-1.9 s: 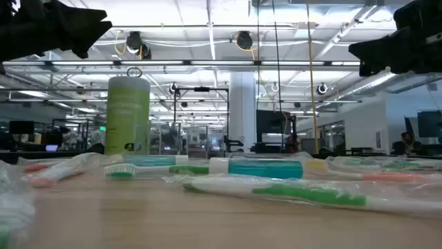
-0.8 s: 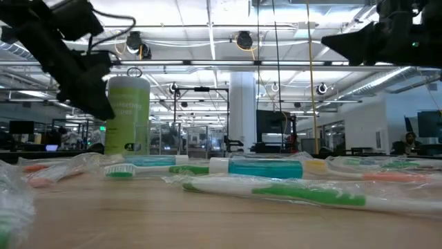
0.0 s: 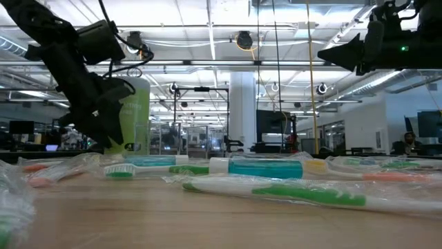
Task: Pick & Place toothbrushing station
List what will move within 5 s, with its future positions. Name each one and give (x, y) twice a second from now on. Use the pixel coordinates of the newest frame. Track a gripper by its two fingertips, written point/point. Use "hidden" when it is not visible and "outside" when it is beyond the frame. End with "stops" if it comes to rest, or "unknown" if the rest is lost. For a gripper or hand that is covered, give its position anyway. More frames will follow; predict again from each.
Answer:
wrapped orange toothbrush: (75, 163) (75, 163) (75, 163) (72, 163) (70, 158) (95, 118) (116, 87) (135, 60) (153, 58) (168, 72) (172, 96)
robot's left gripper: (112, 148)/(122, 144) (112, 159)/(123, 156) (118, 163)/(130, 161) (122, 163)/(127, 161) (128, 157)/(129, 157) (145, 99)/(146, 98) outside outside (173, 10)/(173, 8) (188, 35)/(189, 34) (192, 52)/(192, 51)
robot's right gripper: (321, 61)/(321, 61) (321, 63)/(321, 63) (321, 64)/(321, 64) (321, 64)/(321, 64) (321, 64)/(321, 64) (321, 64)/(321, 64) (321, 64)/(321, 64) (321, 56)/(321, 56) (321, 55)/(321, 55) (322, 51)/(322, 51) (322, 50)/(322, 50)

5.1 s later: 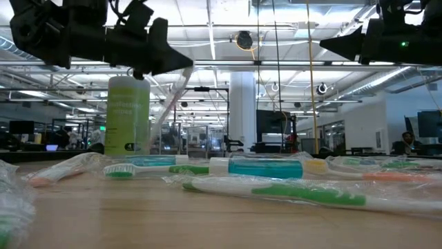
wrapped orange toothbrush: (173, 102) (166, 109) (159, 121) (159, 123) stops
small blue mouthwash bottle: (156, 162) (156, 162) (156, 162) (156, 162) (156, 162) (156, 162) (156, 162) (156, 162) (155, 162) (146, 162) (143, 162)
robot's left gripper: (192, 64)/(193, 63) (180, 67)/(182, 67) (161, 56)/(169, 54) (147, 40)/(154, 36) (157, 7)/outside (188, 32)/(189, 17) (208, 92)/(213, 87) (224, 131)/(224, 133) (198, 149)/(198, 152) (171, 157)/(169, 160) (149, 136)/(149, 142)
robot's right gripper: (322, 50)/(322, 50) (321, 53)/(322, 53) (321, 57)/(321, 57) (321, 58)/(321, 58) (321, 58)/(321, 58) (321, 58)/(321, 59) (321, 58)/(321, 59) (321, 59)/(321, 60) (321, 60)/(321, 60) (320, 62)/(320, 62) (320, 63)/(320, 63)

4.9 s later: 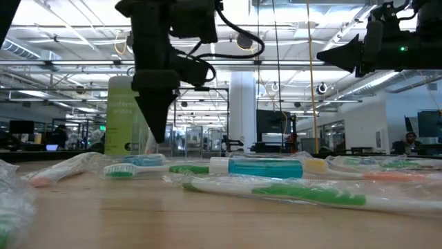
small blue mouthwash bottle: (143, 162) (143, 162) (143, 162) (143, 162) (142, 163) (139, 162) (143, 149) (166, 100) (182, 96) (187, 103) (178, 125)
robot's left gripper: (156, 139)/(156, 142) (152, 129)/(154, 137) (142, 138)/(149, 143) (158, 146)/(169, 151) (147, 154)/(160, 161) (142, 164)/(153, 169) (152, 163)/(158, 165) (188, 78)/(194, 78) (205, 83)/(212, 83) (189, 87)/(195, 85) (185, 111)/(191, 111)

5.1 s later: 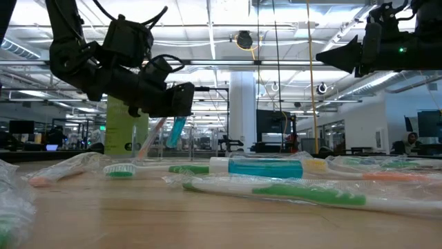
small blue mouthwash bottle: (178, 129) (181, 139) stops
wrapped blue toothbrush: (273, 158) (273, 158) (273, 158) (273, 158) (273, 158) (273, 158) (273, 159) (271, 152) (267, 133) (242, 72) (205, 57)
robot's left gripper: (185, 114)/(191, 113) (183, 117)/(192, 116) (184, 108)/(194, 107) (173, 49)/(182, 47) (153, 35)/(157, 30) (156, 36)/(159, 30) (161, 41)/(164, 34) (163, 34)/(166, 27) (163, 22)/(166, 13) (152, 8)/outside (150, 9)/outside
robot's right gripper: (320, 63)/(320, 64) (320, 64)/(320, 64) (320, 64)/(320, 64) (315, 49)/(315, 49) (266, 90)/(265, 90) (252, 135)/(252, 131) (253, 153)/(252, 149) (255, 158)/(253, 155) (253, 146)/(253, 146) (229, 23)/(229, 23) (197, 45)/(197, 45)

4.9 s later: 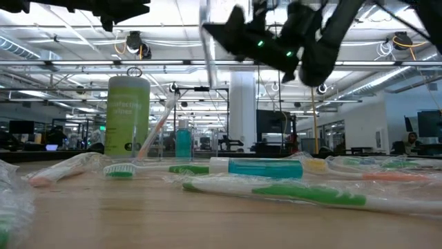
wrapped blue toothbrush: (208, 46) (191, 103) (199, 120) (208, 121) (212, 122) (211, 124) (208, 128) stops
wrapped orange toothbrush: (68, 169) (68, 169) (68, 169) (68, 169) (68, 169) (68, 169) (68, 169) (69, 172) (73, 164) (112, 127) (177, 73)
wrapped green toothbrush: (11, 211) (11, 211) (11, 211) (11, 211) (11, 211) (11, 211) (11, 211) (11, 211) (16, 214) (20, 216) (20, 216)
robot's left gripper: (151, 9)/outside (150, 15)/(151, 6) (150, 16)/(151, 6) (150, 16)/(151, 7) (150, 24)/(150, 16) (135, 65)/(137, 54) (88, 139)/(96, 130) (83, 173)/(93, 167) (107, 164)/(109, 162) (159, 115)/(159, 115) (197, 32)/(197, 31)
robot's right gripper: (205, 31)/(205, 31) (187, 84)/(187, 84) (200, 100)/(200, 100) (217, 105)/(218, 104) (229, 106)/(234, 102) (273, 106)/(276, 102) (278, 81)/(282, 80) (278, 78)/(282, 77) (278, 78)/(282, 77) (269, 70)/(273, 70) (241, 28)/(240, 36)

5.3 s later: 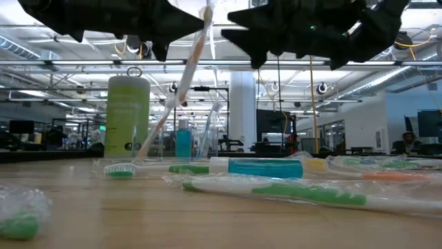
wrapped blue toothbrush: (208, 129) (208, 129) (208, 129) (208, 129) (208, 129) (208, 129) (206, 129) (200, 129) stops
wrapped orange toothbrush: (195, 55) (199, 55) (198, 63) (205, 65) (218, 69) (222, 75) (216, 87) (216, 115) (215, 121) stops
robot's left gripper: (204, 24)/(204, 23) (206, 22)/(206, 21) (205, 27)/(205, 26) (204, 37)/(203, 34) (203, 49)/(203, 36) (201, 55)/(202, 43) (201, 55)/(202, 43) (201, 55)/(202, 44) (201, 55)/(202, 44) (200, 58)/(200, 46) (200, 62)/(199, 51)
robot's right gripper: (226, 22)/(221, 36) (205, 30)/(203, 44) (204, 44)/(204, 45) (207, 43)/(207, 44) (222, 51)/(222, 52) (221, 53)/(221, 53) (220, 80)/(221, 80) (225, 96)/(226, 97) (223, 95)/(228, 98) (252, 99)/(255, 101) (286, 123)/(286, 122)

